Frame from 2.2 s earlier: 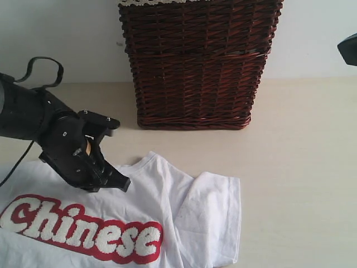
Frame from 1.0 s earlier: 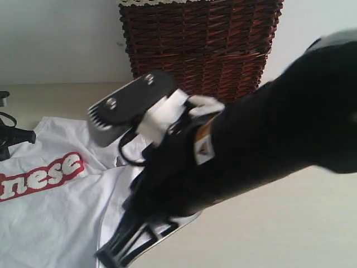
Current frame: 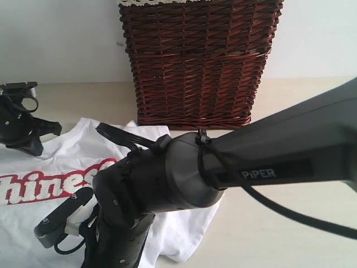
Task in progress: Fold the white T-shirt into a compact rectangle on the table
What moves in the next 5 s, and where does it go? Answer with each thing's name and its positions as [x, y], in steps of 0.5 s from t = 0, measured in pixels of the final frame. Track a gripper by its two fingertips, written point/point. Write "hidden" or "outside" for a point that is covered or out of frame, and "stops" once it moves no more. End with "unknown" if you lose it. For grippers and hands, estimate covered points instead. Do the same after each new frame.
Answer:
white T-shirt with red lettering: [95, 198] [84, 198] [78, 198] [76, 199] [72, 198] [68, 197] [65, 198] [67, 200] [71, 201] [74, 201] [75, 201]
robot's left gripper: [39, 154]/[39, 154] outside outside [63, 134]/[63, 134] [48, 146]/[48, 146] outside outside outside outside outside outside
robot's right gripper: outside outside [169, 223]/[169, 223] [124, 240]/[125, 240] [133, 215]/[133, 214] [143, 226]/[143, 226] [102, 232]/[102, 232] outside [180, 264]/[180, 263] [99, 211]/[99, 210] [145, 203]/[145, 203]

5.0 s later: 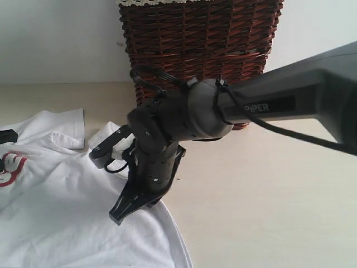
white T-shirt with red lettering: [75, 201] [81, 201] [100, 205] [103, 205] [103, 205] [103, 205] [106, 203] [110, 201] stops
robot's left gripper: outside outside outside outside outside outside outside outside [24, 171]/[24, 171] [29, 167]/[29, 167] [29, 164]/[30, 164]
robot's right gripper: [145, 203]/[145, 203] [175, 201]/[176, 201] [223, 210]/[224, 209] [182, 210]/[182, 210] [151, 162]/[166, 149] [168, 163]/[169, 162] [193, 141]/[194, 140] [226, 168]/[227, 167] [235, 168]/[252, 153] [192, 171]/[207, 157] [194, 168]/[206, 157]

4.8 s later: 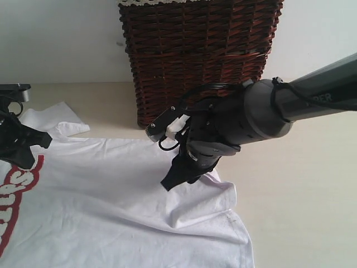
white T-shirt with red lettering: [112, 200] [112, 200] [113, 199] [114, 198] [114, 198] [116, 197] stops
robot's left gripper: [29, 165]/[30, 165] [29, 164]/[30, 164] [29, 164]/[30, 164] [31, 155]/[31, 155] [21, 164]/[21, 164] [32, 112]/[32, 112] [65, 120]/[65, 120] [50, 113]/[51, 113] [41, 97]/[41, 97] [22, 73]/[22, 73] [7, 91]/[7, 91]
robot's right gripper: [185, 172]/[202, 157] [205, 165]/[215, 156] [243, 157]/[243, 157] [239, 136]/[240, 136] [214, 161]/[214, 161] [222, 152]/[222, 152] [223, 153]/[223, 153] [223, 153]/[223, 153] [224, 153]/[224, 153] [230, 175]/[230, 174] [212, 193]/[212, 193]

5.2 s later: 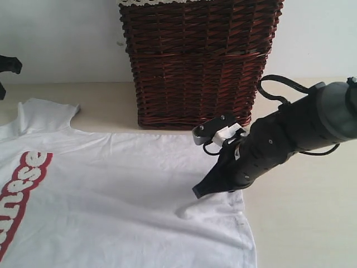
white T-shirt with red lettering: [117, 195] [129, 194] [134, 194] [134, 194] [142, 195] [152, 195] stops
robot's left gripper: [1, 96]/[1, 96] outside outside [18, 148]/[18, 148] [25, 135]/[25, 135] [22, 152]/[40, 167] outside/[19, 223] outside outside outside outside
robot's right gripper: [219, 187]/[219, 187] [247, 174]/[247, 174] [258, 143]/[259, 143] [247, 221]/[248, 221] [277, 223]/[277, 223] [299, 189]/[299, 189] [307, 145]/[307, 145] stops

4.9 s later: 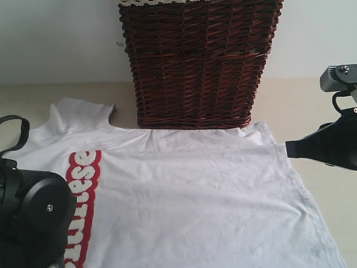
robot's left gripper: outside outside [43, 267]/outside [53, 244]/[54, 245] [58, 143]/[58, 144] [69, 128]/[69, 128] [66, 115]/[66, 115] [61, 96]/[62, 96] [71, 61]/[71, 61] [51, 109]/[51, 109] outside
robot's right gripper: [306, 144]/[306, 144] [306, 144]/[306, 144] [306, 145]/[306, 145] [306, 146]/[306, 146] [306, 146]/[306, 146] [307, 148]/[307, 148] [307, 149]/[307, 149] [307, 149]/[307, 149] [307, 150]/[307, 150] [306, 150]/[307, 150] [306, 154]/[307, 154]

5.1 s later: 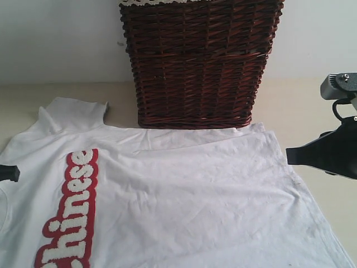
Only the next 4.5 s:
white T-shirt with red lettering: [155, 197] [151, 194] [148, 193] stops

